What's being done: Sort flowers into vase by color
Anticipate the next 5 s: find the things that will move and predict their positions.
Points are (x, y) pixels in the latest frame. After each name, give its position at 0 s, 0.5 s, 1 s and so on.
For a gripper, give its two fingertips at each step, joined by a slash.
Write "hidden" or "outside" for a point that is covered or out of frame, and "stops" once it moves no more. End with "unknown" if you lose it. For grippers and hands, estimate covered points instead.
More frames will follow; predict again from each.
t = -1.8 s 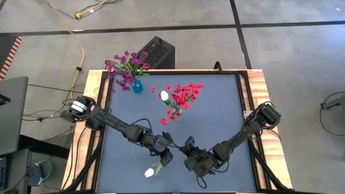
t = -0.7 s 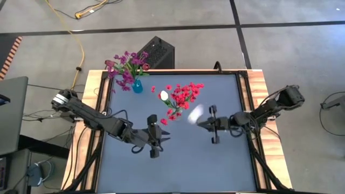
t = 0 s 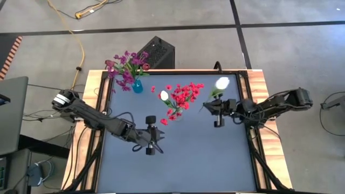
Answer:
white tulip: (214, 93) (220, 75) (209, 66) (195, 68) (188, 74) (185, 74) (185, 73) (182, 75) (181, 77) (181, 78) (177, 82)
robot's left gripper: (165, 134)/(165, 137) (164, 132)/(163, 134) (168, 124)/(168, 127) (169, 115)/(170, 118) (171, 114)/(172, 116) (171, 114)/(172, 116) (171, 114)/(172, 116) (172, 113)/(173, 115) (173, 109)/(174, 112) (173, 107)/(174, 111) (173, 106)/(175, 110)
robot's right gripper: (203, 104)/(203, 104) (210, 90)/(210, 90) (202, 84)/(202, 84) (189, 87)/(189, 87) (184, 93)/(184, 93) (182, 93)/(182, 93) (180, 92)/(180, 92) (178, 94)/(178, 94) (178, 95)/(178, 95) (178, 95)/(178, 95) (176, 98)/(176, 98)

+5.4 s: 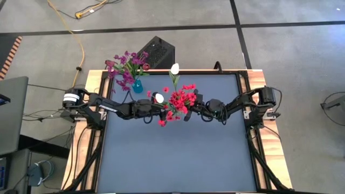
white tulip: (175, 84) (174, 85) (176, 88) (177, 92) (176, 94) (174, 96) (175, 94) (177, 91) (190, 98) (188, 96) (188, 96)
white tulip: (167, 105) (167, 105) (170, 104) (173, 102) (173, 102) (171, 102) (172, 101) (174, 96) (187, 98) (184, 96) (183, 96)
bunch of red flowers: (177, 104) (177, 105) (180, 106) (183, 106) (181, 109) (177, 109) (177, 106) (178, 103) (193, 108) (191, 105) (190, 105)
robot's right gripper: (176, 99)/(176, 99) (175, 101)/(175, 101) (175, 102)/(175, 102) (181, 102)/(181, 102) (180, 106)/(180, 106) (180, 109)/(180, 109) (180, 108)/(181, 107) (181, 107)/(182, 105) (187, 109)/(189, 103) stops

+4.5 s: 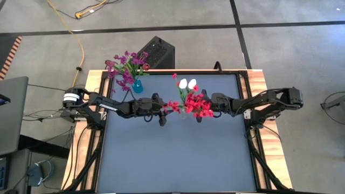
white tulip: (188, 96) (188, 96) (187, 96) (187, 95) (187, 93) (187, 93) (187, 93) (187, 93) (175, 92) (175, 92) (173, 95)
white tulip: (184, 96) (183, 96) (183, 95) (183, 95) (182, 93) (182, 92) (182, 93) (181, 93) (176, 94) (176, 94) (172, 96)
bunch of red flowers: (191, 105) (190, 105) (189, 104) (189, 104) (189, 101) (189, 100) (188, 101) (187, 101) (176, 100) stops
robot's left gripper: (172, 106)/(174, 110) (172, 106)/(174, 110) (172, 106)/(173, 111) (173, 106)/(174, 110) (183, 112)/(184, 119) (184, 102)/(187, 114) (188, 101)/(192, 112) (187, 105)/(190, 112) (183, 106)/(186, 113) (181, 103)/(186, 114) (178, 108)/(182, 120)
robot's right gripper: (186, 108)/(187, 102) (185, 108)/(186, 103) (185, 109)/(186, 103) (186, 107)/(187, 101) (186, 105)/(188, 99) (186, 106)/(187, 100) (186, 107)/(187, 102) (185, 107)/(187, 102) (193, 109)/(194, 103) (195, 114)/(197, 108) (196, 114)/(197, 108)

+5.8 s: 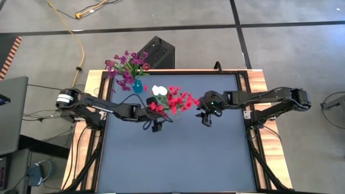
robot's left gripper: (164, 107)/(167, 119) (152, 118)/(151, 132) (140, 111)/(140, 126) (132, 111)/(132, 116) (132, 112)/(132, 112) (134, 115)/(134, 115) stops
robot's right gripper: (196, 116)/(197, 110) (196, 118)/(197, 112) (202, 124)/(202, 121) (207, 119)/(207, 118) (209, 112)/(209, 112) (209, 108)/(209, 107) stops

